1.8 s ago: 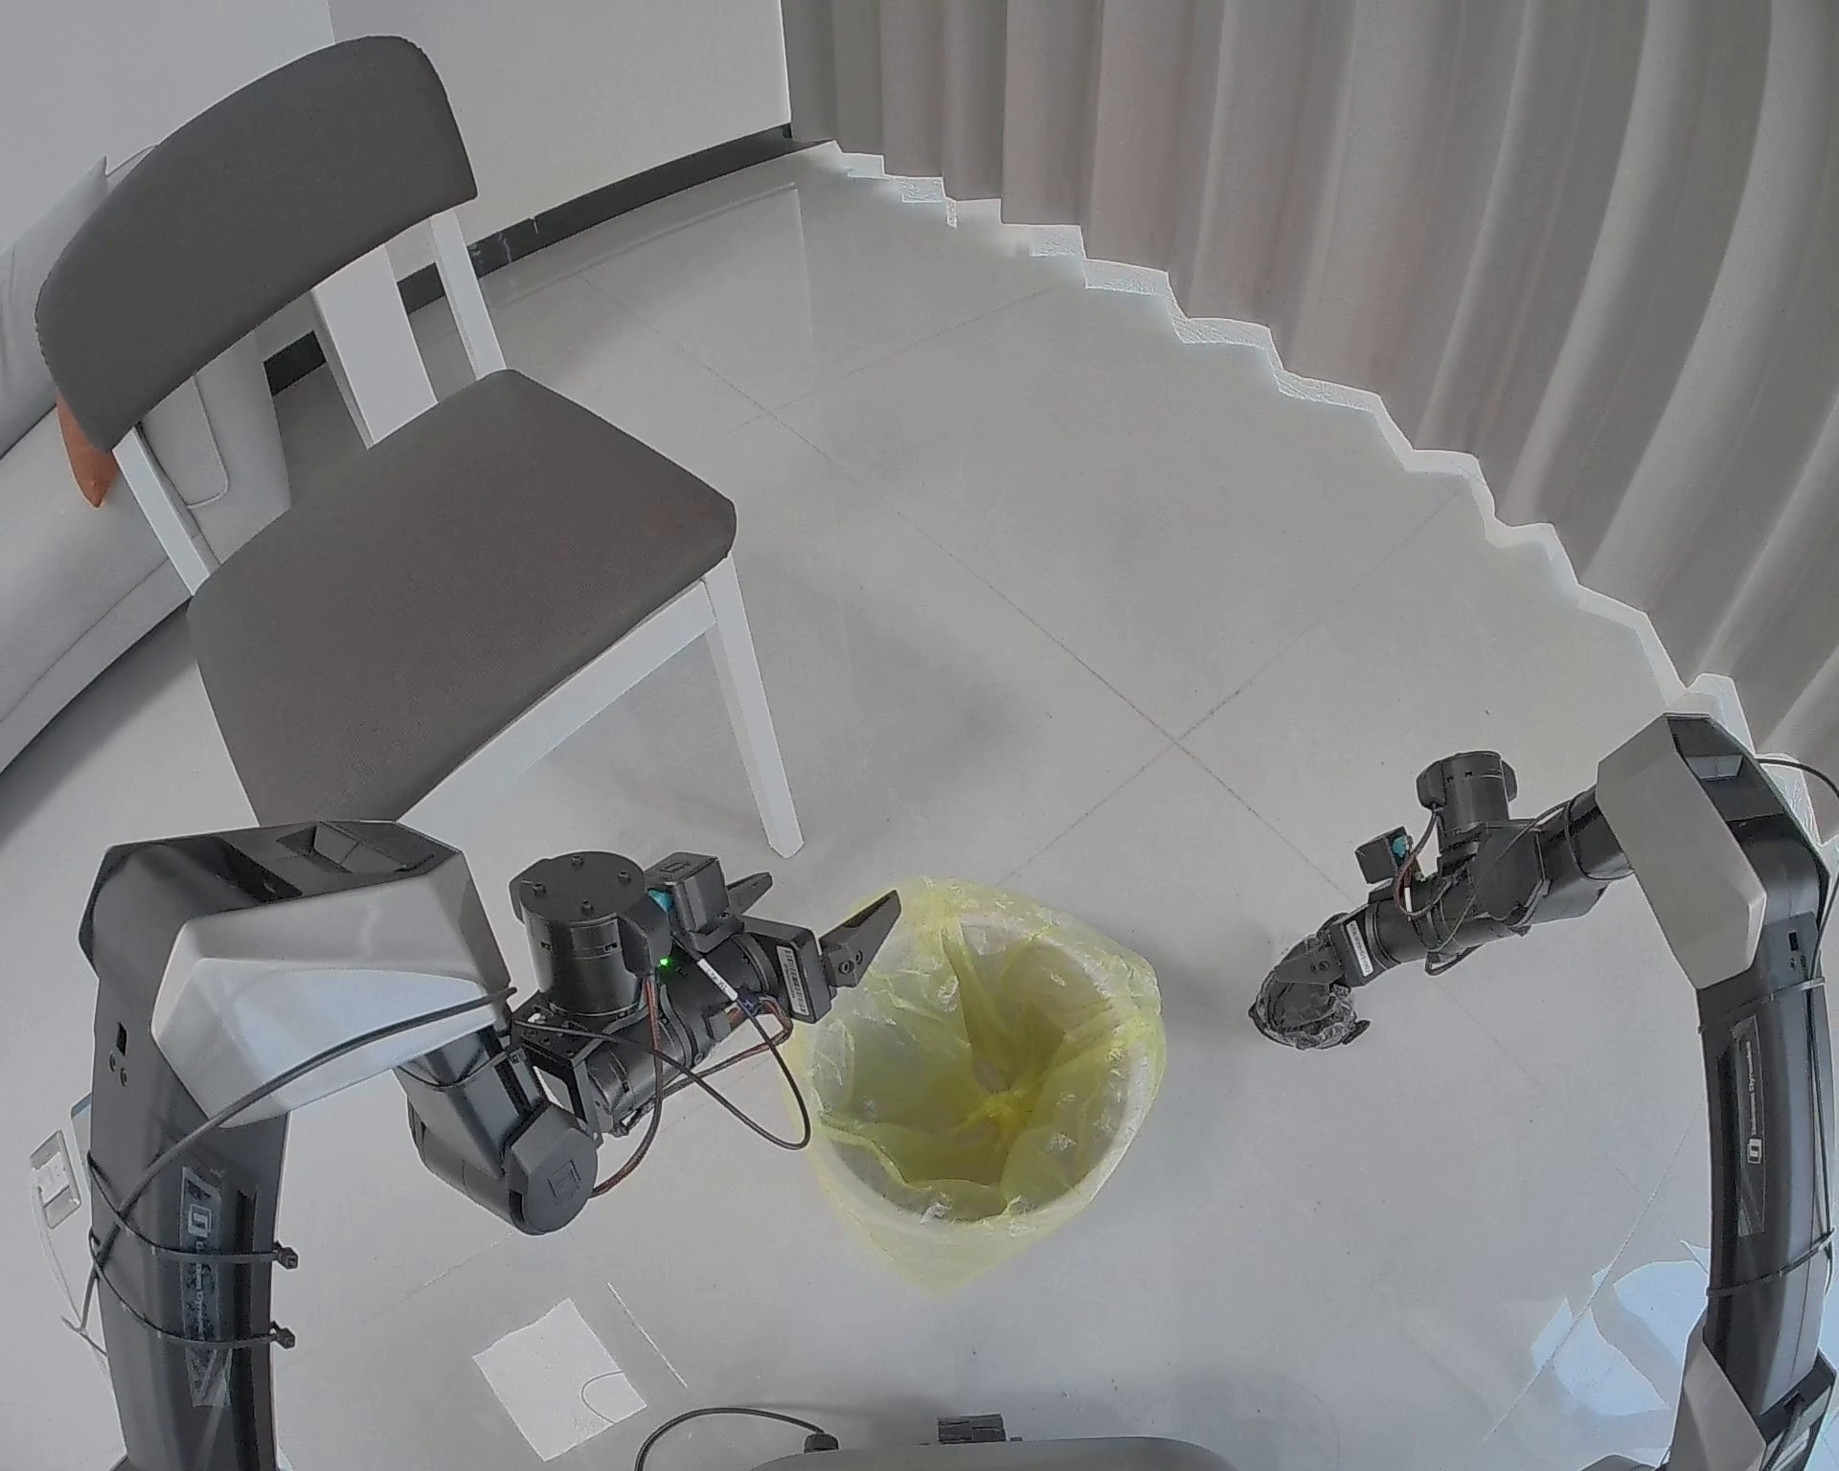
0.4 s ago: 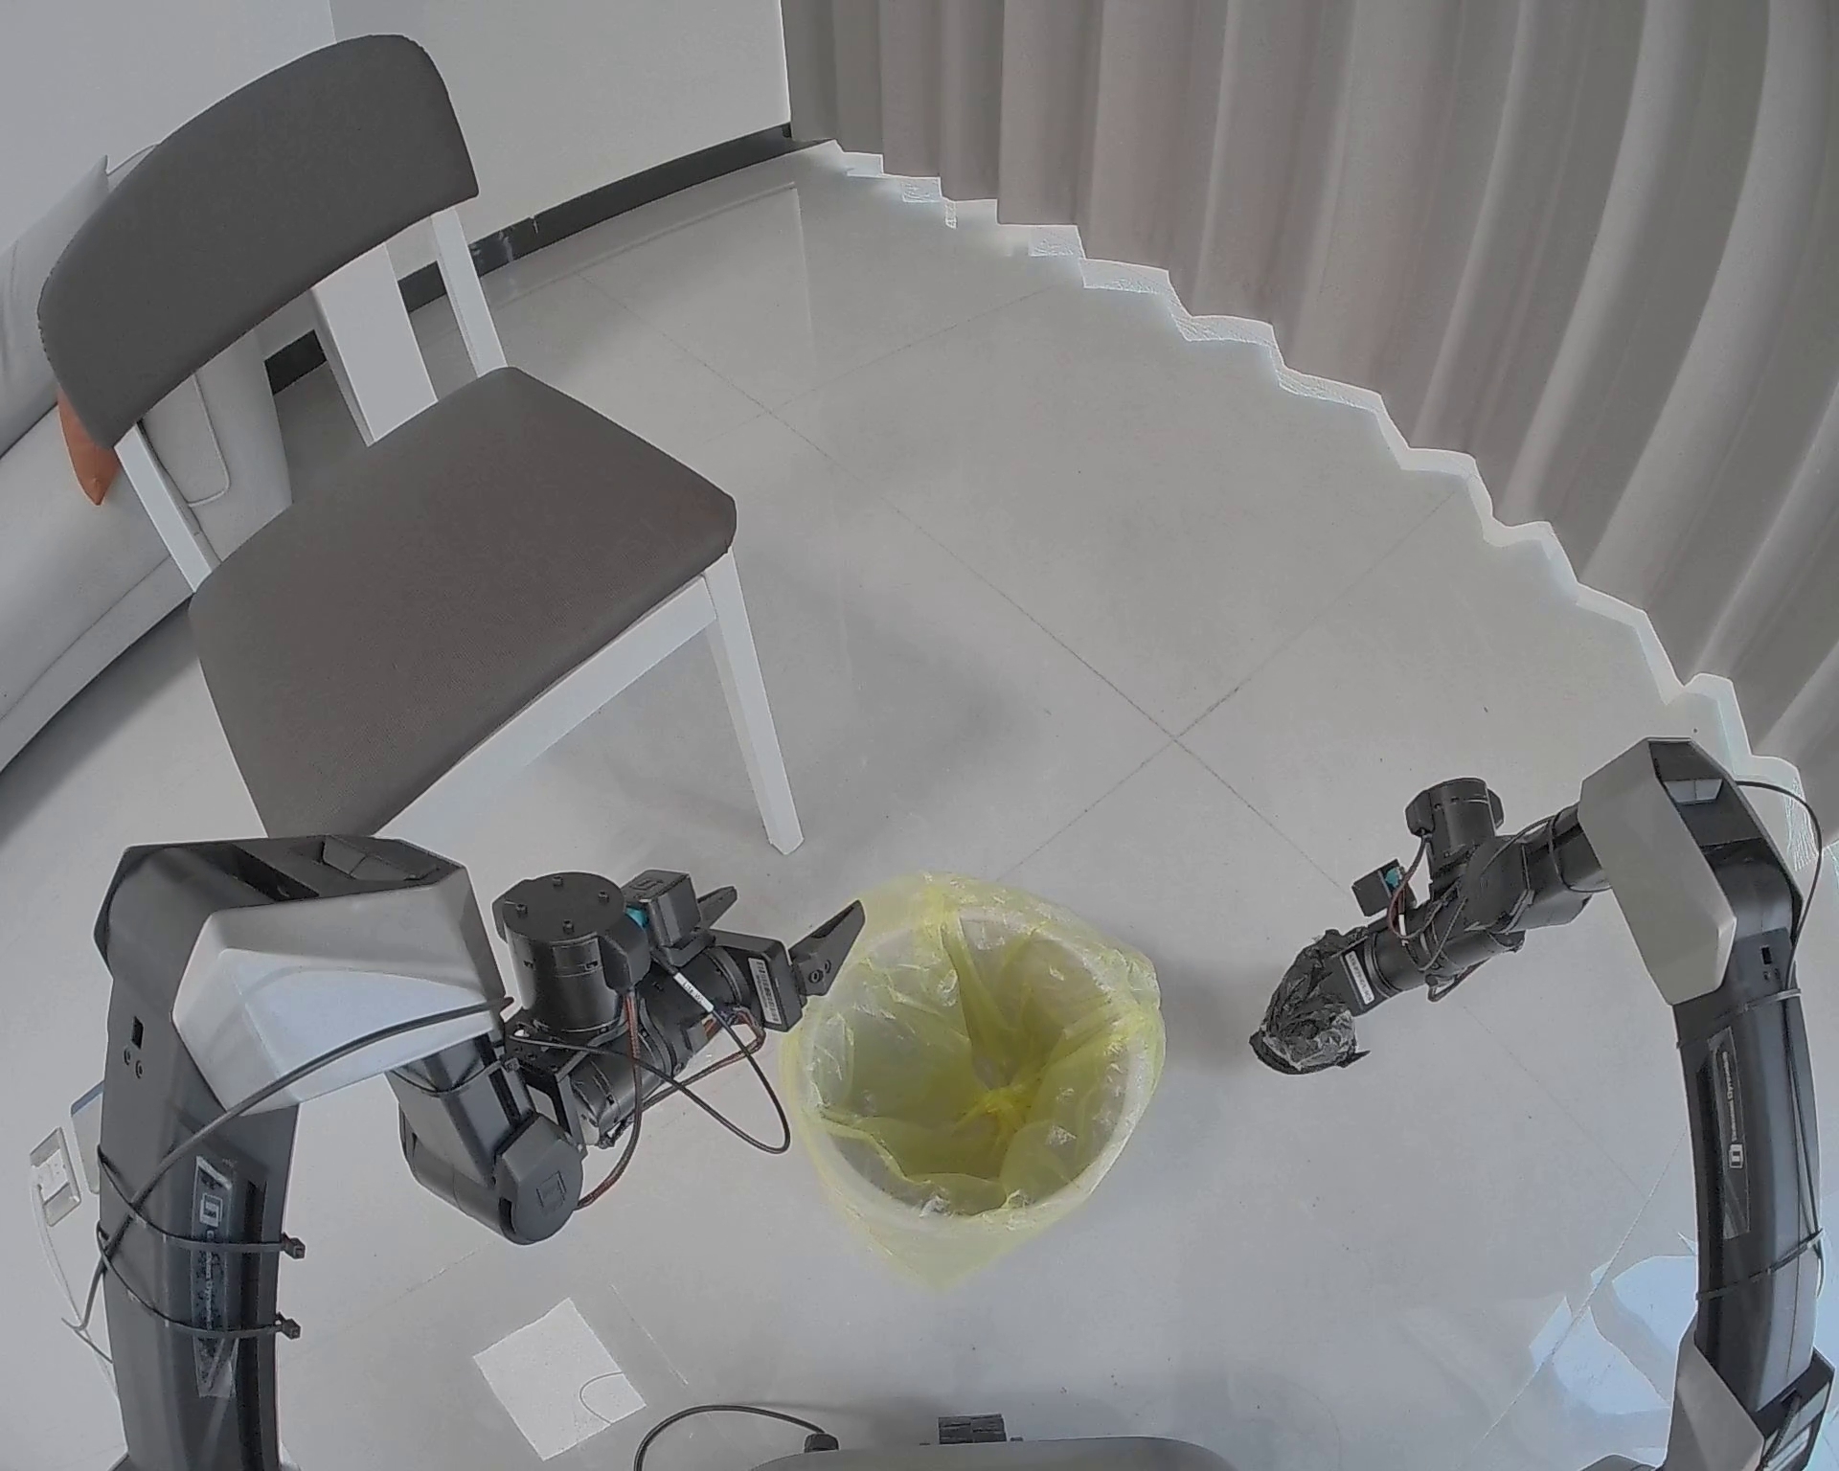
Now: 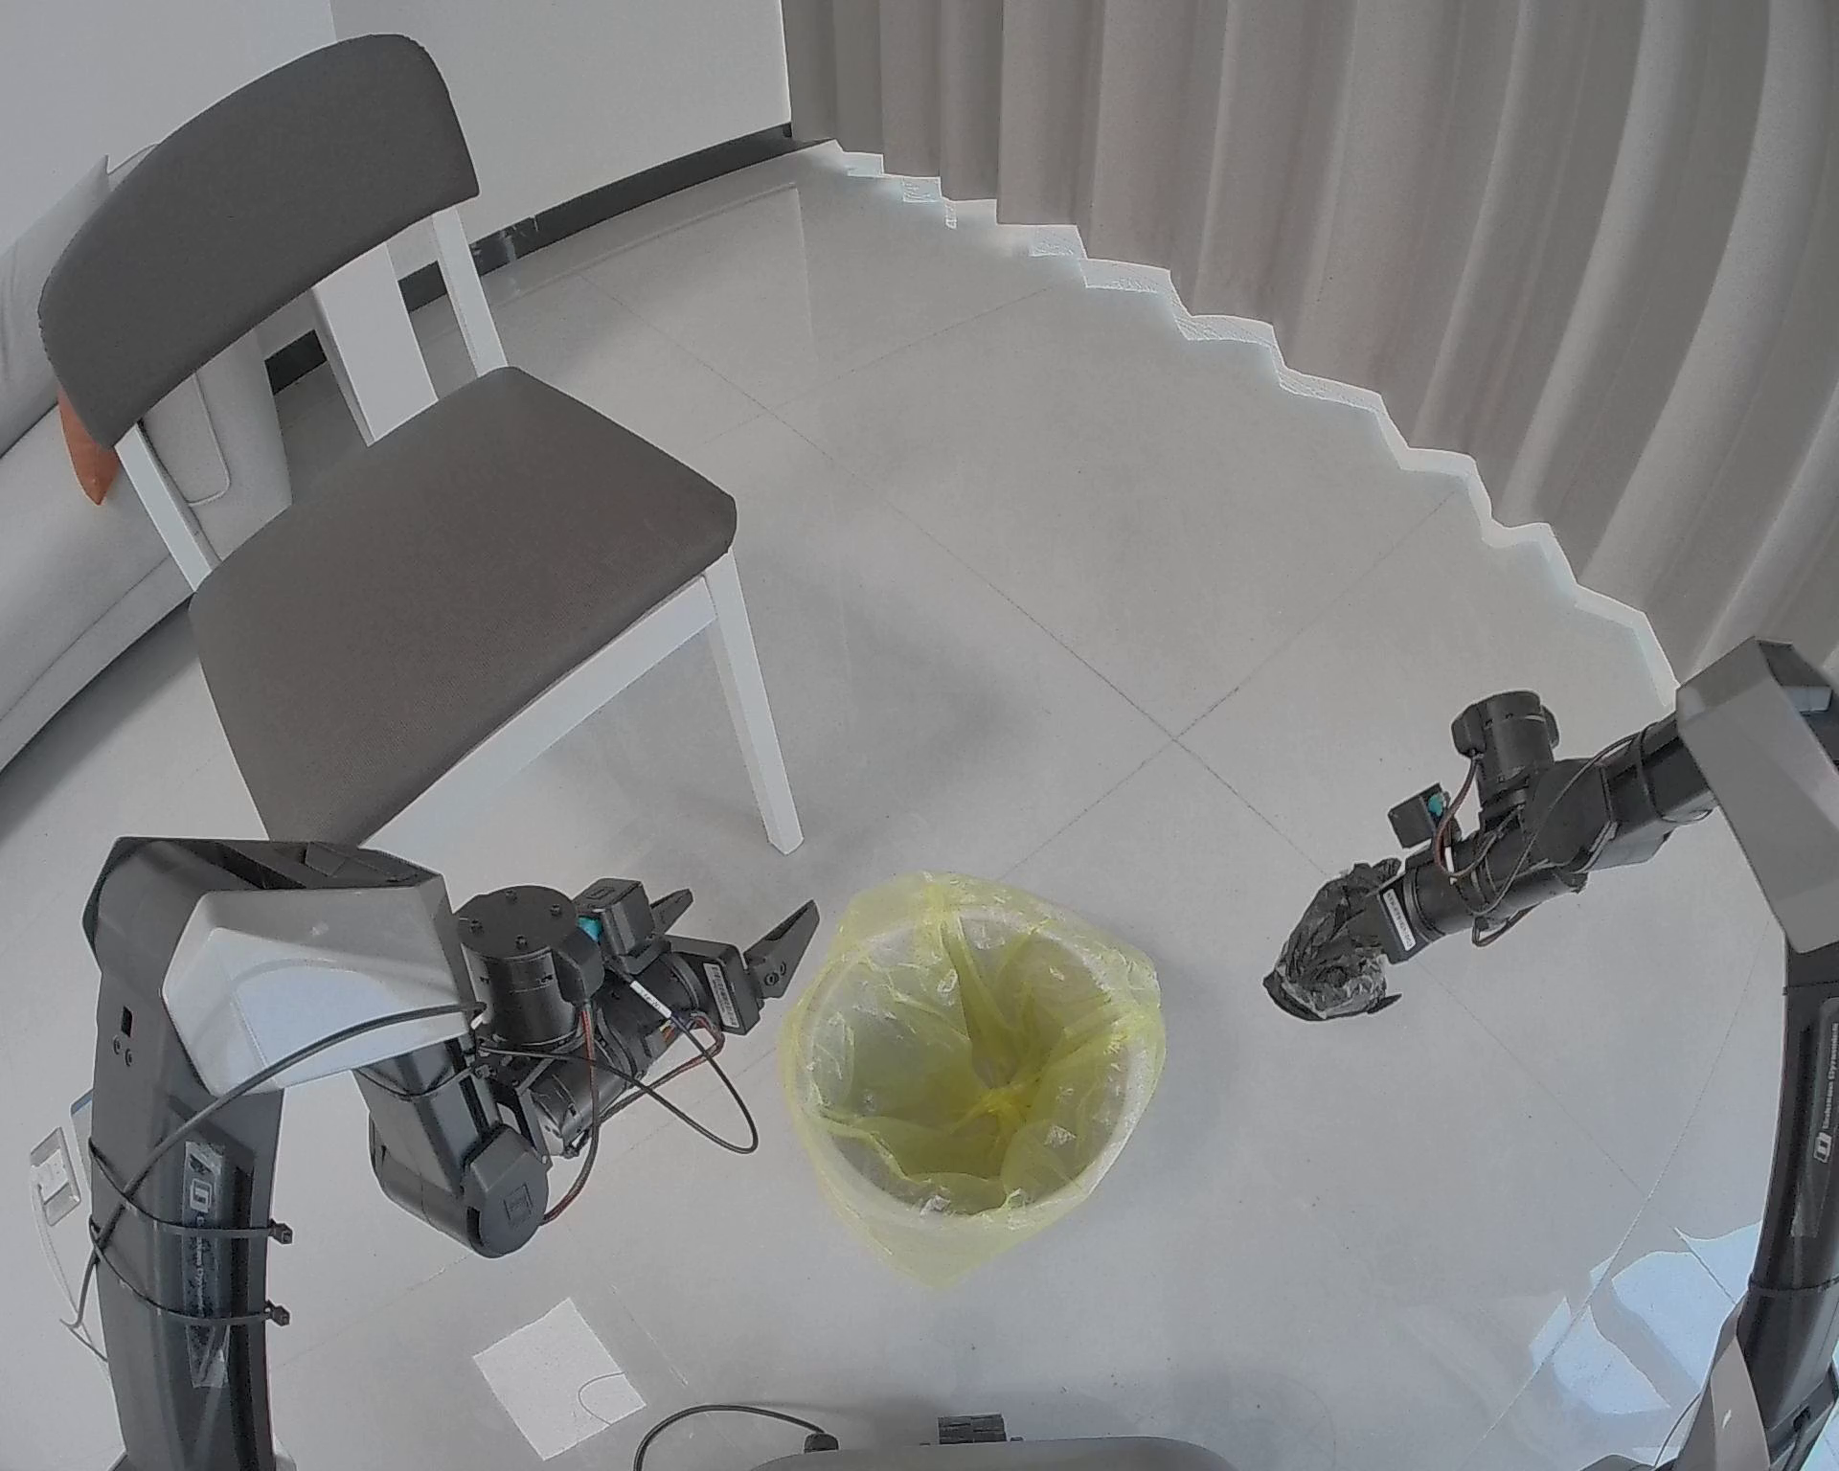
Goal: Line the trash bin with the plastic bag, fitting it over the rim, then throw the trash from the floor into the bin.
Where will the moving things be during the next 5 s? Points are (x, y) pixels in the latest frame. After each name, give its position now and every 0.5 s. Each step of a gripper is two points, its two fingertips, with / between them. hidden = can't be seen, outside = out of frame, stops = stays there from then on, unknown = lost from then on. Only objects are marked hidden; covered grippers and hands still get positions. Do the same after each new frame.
crumpled black plastic trash: (1330, 948) (1206, 930) (1093, 964) (1016, 1057) (983, 1082) (975, 1059) (993, 1066) (1003, 1067) (1001, 1075) (993, 1091) (986, 1106)
robot's left gripper: (693, 903)/(812, 920) (655, 933)/(773, 947) (650, 938)/(769, 950) (641, 922)/(763, 930) (651, 918)/(780, 925) (651, 933)/(781, 940) (652, 942)/(782, 949) stops
robot's right gripper: (1352, 925)/(1357, 922) (1254, 866)/(1259, 861) (1095, 972)/(1100, 965) (1009, 1040)/(1014, 1033) (997, 1093)/(1002, 1087) (964, 1037)/(969, 1031) (973, 1059)/(977, 1053) (1034, 1049)/(1038, 1043) (945, 1084)/(948, 1078) (999, 1070)/(1003, 1064) (980, 1100)/(997, 1073)

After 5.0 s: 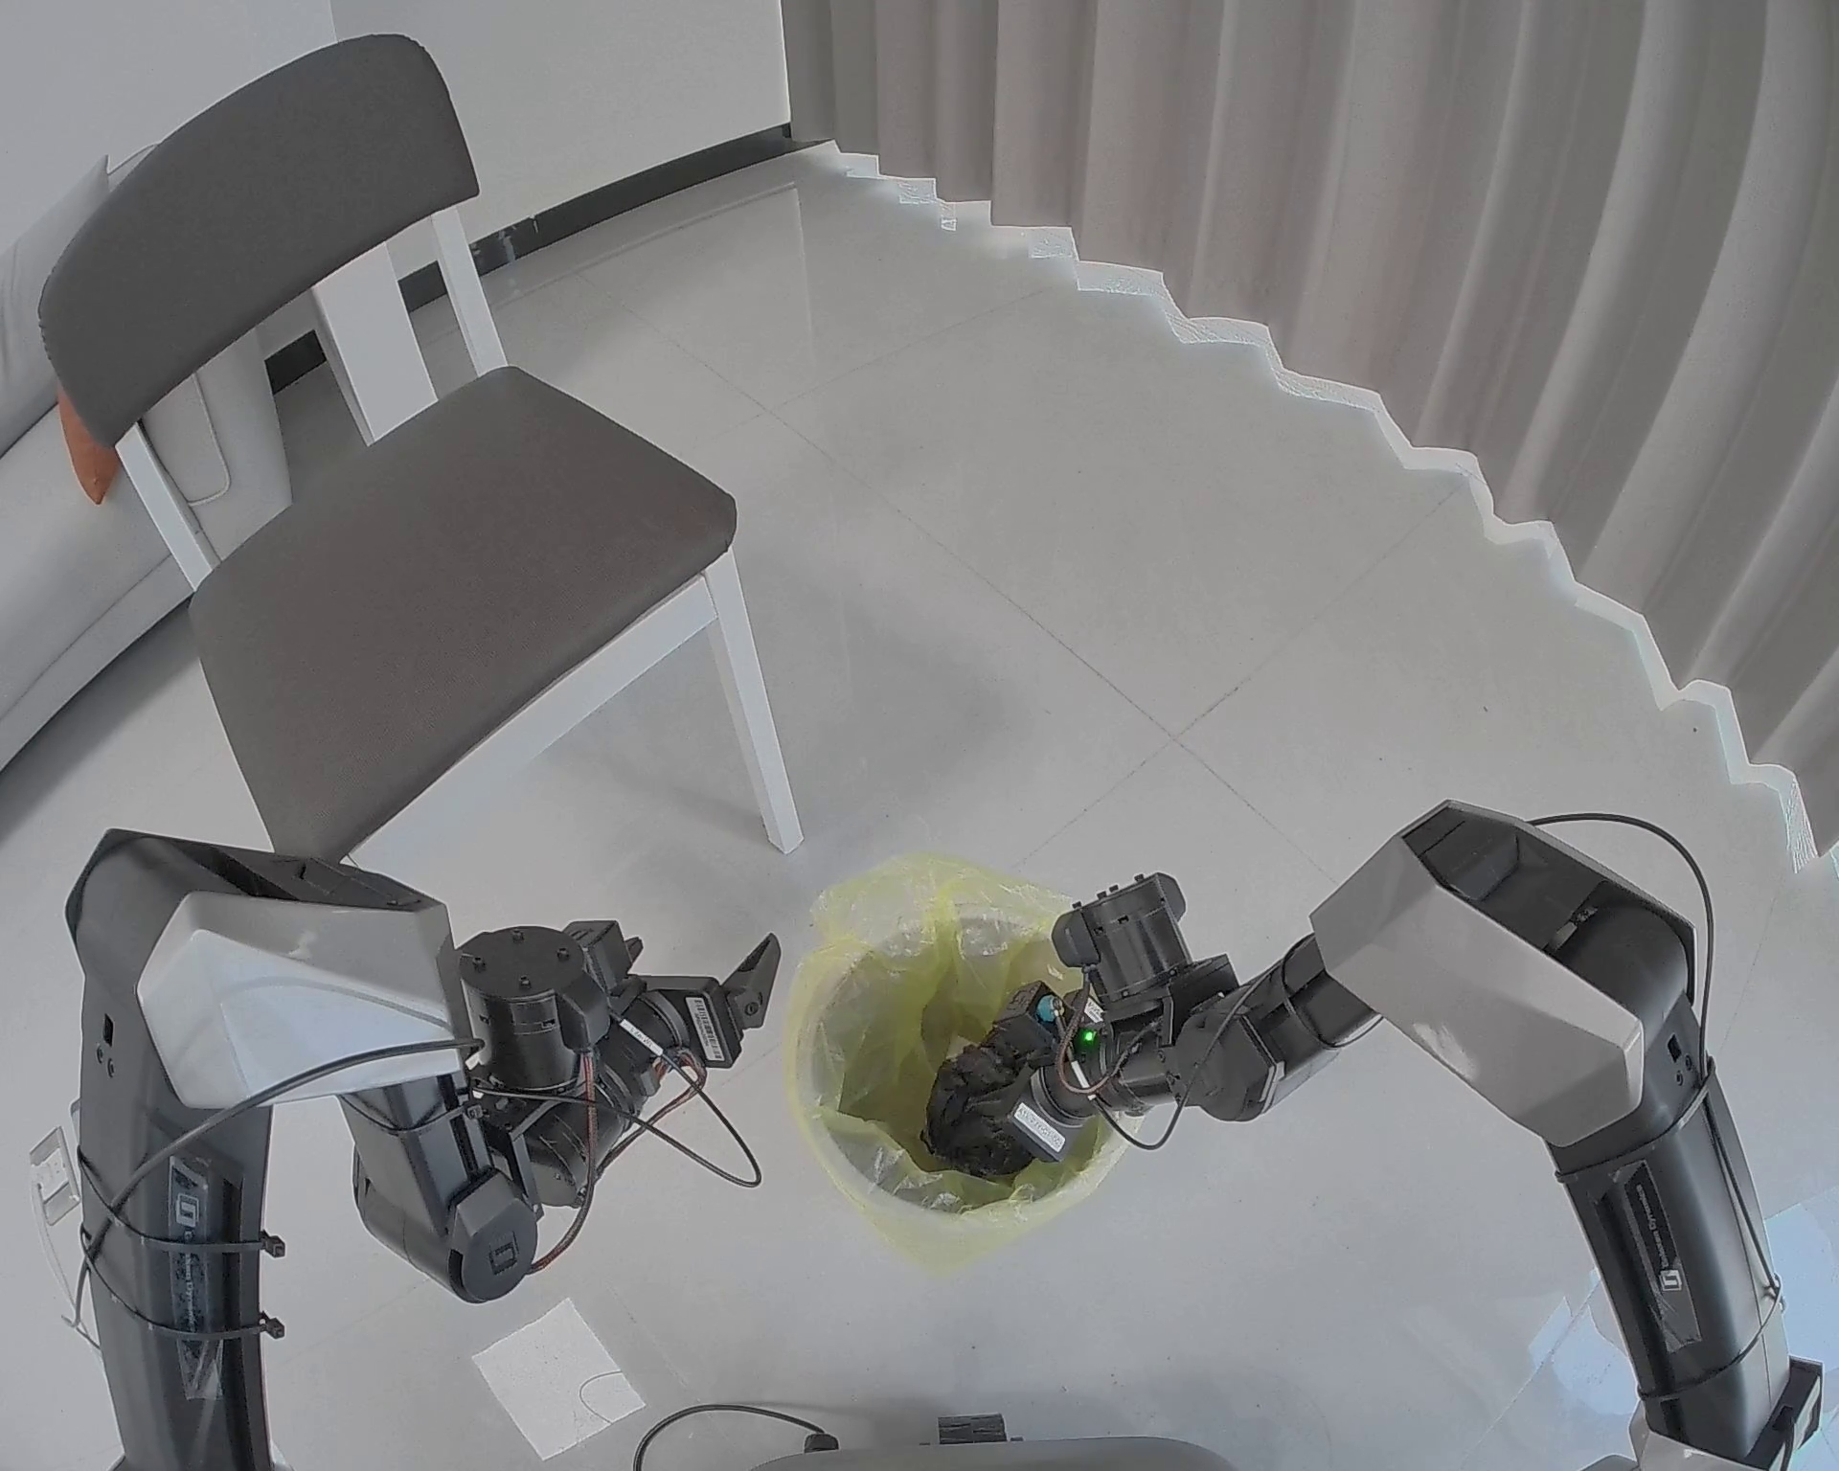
crumpled black plastic trash: (986, 1106) (970, 1132) (957, 1152) (957, 1152) (957, 1152) (957, 1159) (959, 1193) (961, 1227) (964, 1250) stops
yellow plastic bag: (968, 1054) (972, 1054) (974, 1054) (974, 1055) (971, 1057) (972, 1064) (974, 1097) (976, 1129) (977, 1153) (978, 1161) (980, 1168)
robot's left gripper: (644, 949)/(774, 951) (663, 936)/(792, 939) (751, 866)/(875, 879) (810, 839)/(921, 868) (750, 868)/(854, 896) (700, 878)/(807, 898) (633, 862)/(747, 892) (624, 839)/(743, 870) (607, 821)/(729, 844) (596, 766)/(732, 794) (364, 698)/(507, 720)
robot's right gripper: (980, 1100)/(997, 1073) (962, 1144)/(1028, 1040) (1105, 1080)/(1197, 975) (1358, 965)/(1465, 884) (1394, 965)/(1501, 883) (1403, 950)/(1509, 873) (1397, 971)/(1502, 893) (1399, 979)/(1503, 901) (1403, 976)/(1507, 898) (1458, 939)/(1565, 870) (1614, 951)/(1714, 897)

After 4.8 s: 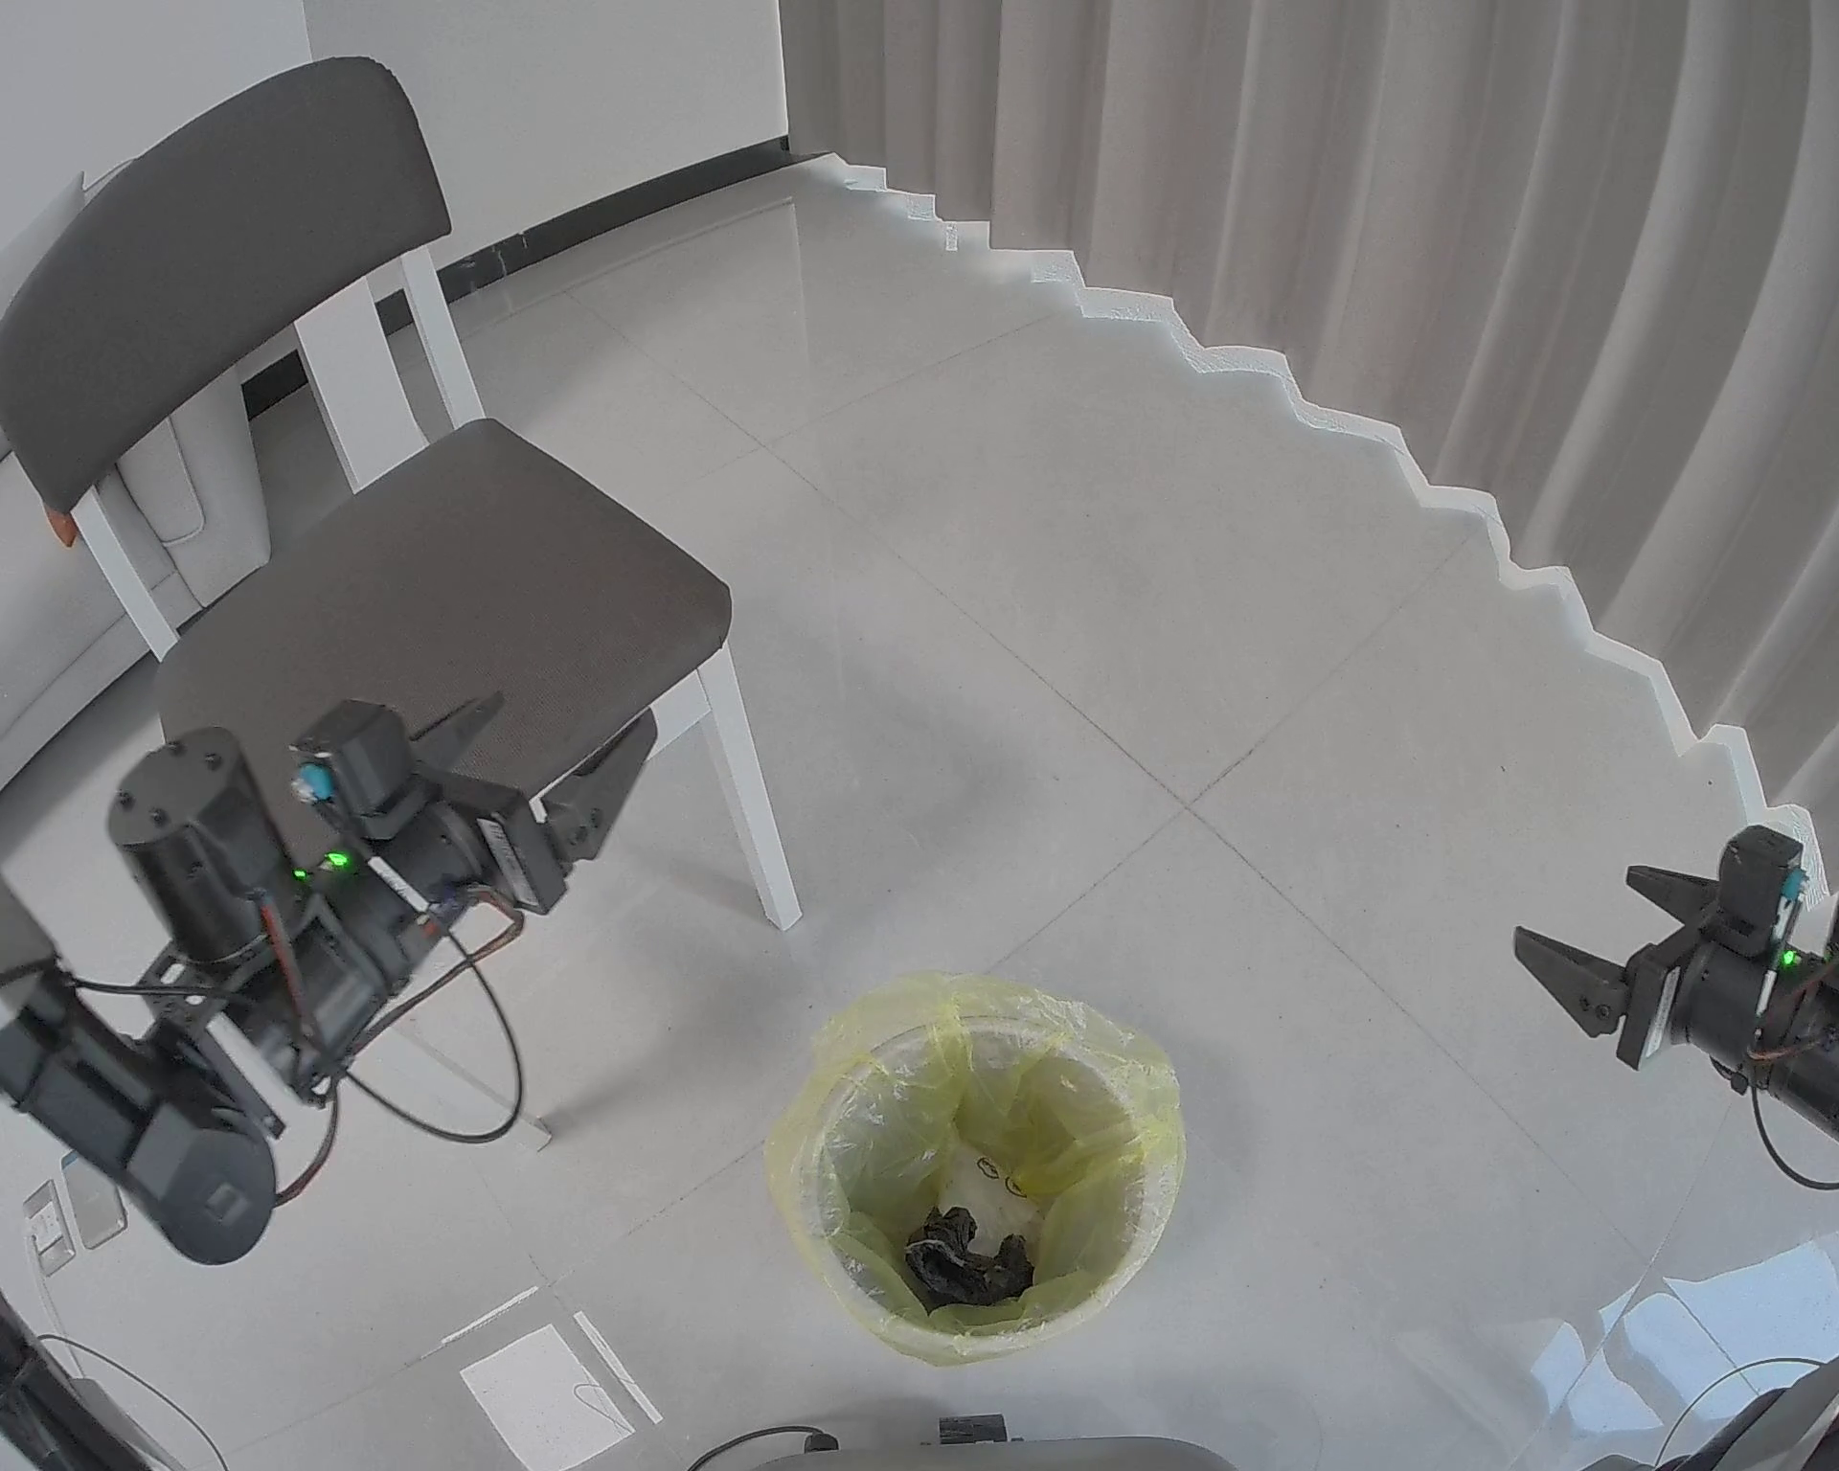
crumpled black plastic trash: (965, 1261) (967, 1264) (968, 1267) (968, 1267) (968, 1267) (968, 1267) (968, 1267) (968, 1267) (968, 1267) (968, 1289) (968, 1322)
yellow plastic bag: (980, 1167) (980, 1169) (980, 1172) (980, 1172) (980, 1172) (980, 1172) (980, 1172) (980, 1172) (980, 1172) (981, 1195) (983, 1230)
robot's left gripper: (496, 707)/(644, 734) (239, 747)/(367, 774) (32, 951)/(120, 1020) (39, 1171)/(144, 1207) (63, 1230)/(173, 1254) (91, 1236)/(217, 1296) stops
robot's right gripper: (1528, 931)/(1635, 877) (1703, 1063)/(1791, 992) (1738, 1219)/(1818, 1133) (1760, 1209)/outside (1767, 1199)/outside (1718, 1253)/(1819, 1166) (1707, 1271)/(1805, 1172) (1738, 1228)/(1832, 1167) stops

